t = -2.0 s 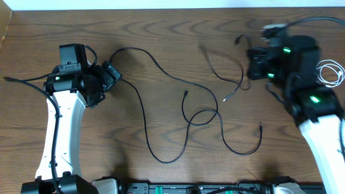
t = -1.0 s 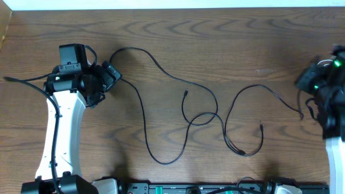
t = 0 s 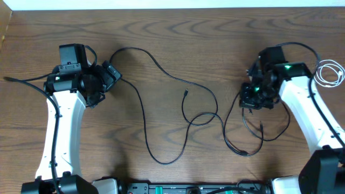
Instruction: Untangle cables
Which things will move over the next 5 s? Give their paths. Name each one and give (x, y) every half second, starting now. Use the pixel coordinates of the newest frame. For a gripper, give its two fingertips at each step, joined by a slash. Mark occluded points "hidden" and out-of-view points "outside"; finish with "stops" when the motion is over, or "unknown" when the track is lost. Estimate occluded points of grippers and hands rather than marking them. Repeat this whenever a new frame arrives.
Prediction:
short black cable: (255, 120) (253, 123) (252, 124) (251, 125) (251, 126) (248, 127) (246, 128) (243, 125) (223, 82) (257, 83) (320, 98)
robot's right gripper: (240, 104)/(240, 104) (227, 111)/(227, 111) (224, 120)/(226, 120) (221, 124)/(230, 125) (220, 124)/(224, 125) (215, 129)/(217, 129) (214, 133)/(217, 133) (209, 131)/(209, 131) (219, 89)/(219, 89) (277, 71)/(277, 71) (344, 81)/(344, 81)

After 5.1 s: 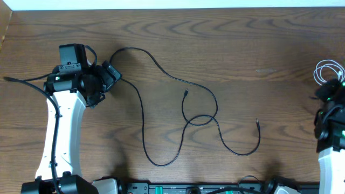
long black cable: (181, 112) (181, 112) (181, 112) (181, 112) (181, 112) (181, 112) (181, 112) (180, 111) (176, 106) (173, 100) (168, 102)
short black cable: (329, 100) (334, 97) (328, 85) (316, 78) stops
robot's right gripper: outside outside (334, 60)/(334, 60) (316, 64)/(325, 81) (266, 68)/(278, 82) (227, 98)/(227, 98) (229, 115)/(247, 123) (242, 139)/(257, 151) (241, 114)/(241, 114) (234, 81)/(234, 81) (229, 69)/(229, 69)

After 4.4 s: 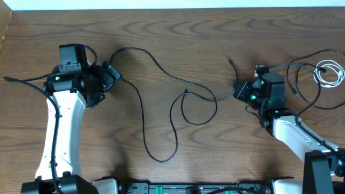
long black cable: (174, 99) (169, 101) (165, 103) (162, 105) (162, 105) (161, 105) (160, 105) (161, 106) (162, 107) (162, 107) (163, 102)
robot's right gripper: (235, 82)/(235, 82) (232, 73)/(232, 73) (205, 77)/(205, 77) (191, 93)/(205, 80) (173, 108)/(186, 92) (179, 110)/(189, 98) (182, 108)/(182, 108) (191, 119)/(191, 119) (194, 119)/(200, 114) (190, 123)/(197, 117) (195, 121)/(195, 121)

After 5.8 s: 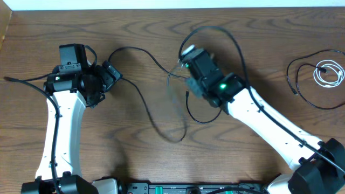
long black cable: (166, 91) (177, 77) (170, 86) (167, 91) (166, 94) (165, 95) (166, 97) (167, 101) (166, 107) (165, 111) (165, 111)
robot's left gripper: (100, 93)/(118, 74) (100, 93)/(118, 74) (100, 93)/(118, 74) (100, 93)/(118, 74) (100, 93)/(118, 74) (100, 93)/(118, 74) (100, 93)/(118, 74) (100, 93)/(118, 74) (100, 93)/(118, 74) (100, 92)/(118, 73) (115, 97)/(138, 85)
robot's right gripper: (200, 68)/(200, 68) (218, 37)/(218, 37) (184, 66)/(184, 66) (177, 78)/(178, 77) (170, 82)/(179, 73) (175, 82)/(187, 70) (179, 88)/(190, 77) (194, 100)/(196, 98) (193, 107)/(193, 107) (182, 110)/(185, 108) (175, 97)/(182, 93)

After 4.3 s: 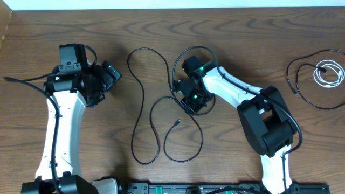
long black cable: (165, 111) (165, 111) (165, 111) (165, 111) (166, 111) (167, 107) (165, 109) (160, 114) (160, 114) (157, 115) (156, 115)
robot's left gripper: (100, 93)/(118, 74) (104, 96)/(124, 79) (127, 102)/(149, 96) (137, 112)/(159, 112) (147, 112)/(148, 112) (158, 105)/(159, 105) (155, 101)/(159, 100) (152, 100)/(163, 97) (152, 99)/(163, 95) (138, 94)/(155, 88) (140, 88)/(161, 85)
robot's right gripper: (187, 112)/(187, 112) (175, 108)/(181, 104) (192, 86)/(203, 86) (198, 89)/(217, 88) (197, 91)/(214, 90) (184, 100)/(189, 99) (169, 112)/(172, 112) (165, 114)/(166, 114) (161, 115)/(166, 115) (158, 117)/(166, 115) (175, 102)/(183, 102)

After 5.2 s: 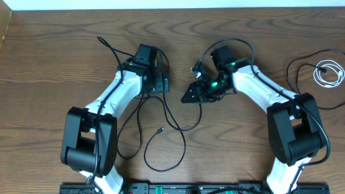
long black cable: (156, 115) (156, 115) (156, 116) (154, 116) (152, 117) (151, 117) (151, 119) (151, 120) (153, 121) (155, 122) (155, 123)
robot's left gripper: (145, 88)/(166, 87) (143, 91)/(164, 92) (137, 93)/(158, 93) (135, 96)/(157, 94) (136, 97)/(153, 93) (143, 96)/(144, 96) (148, 96)/(148, 96) (150, 96)/(151, 96) (153, 97)/(153, 97) (157, 99)/(158, 99) (156, 100)/(156, 100)
robot's right gripper: (183, 100)/(192, 101) (186, 106)/(205, 104) (191, 110)/(211, 108) (192, 113)/(212, 111) (192, 114)/(212, 111) (192, 114)/(212, 112) (181, 111)/(197, 111) (165, 106)/(174, 109) (159, 107)/(164, 110) (164, 105)/(164, 105) (163, 96)/(168, 99)

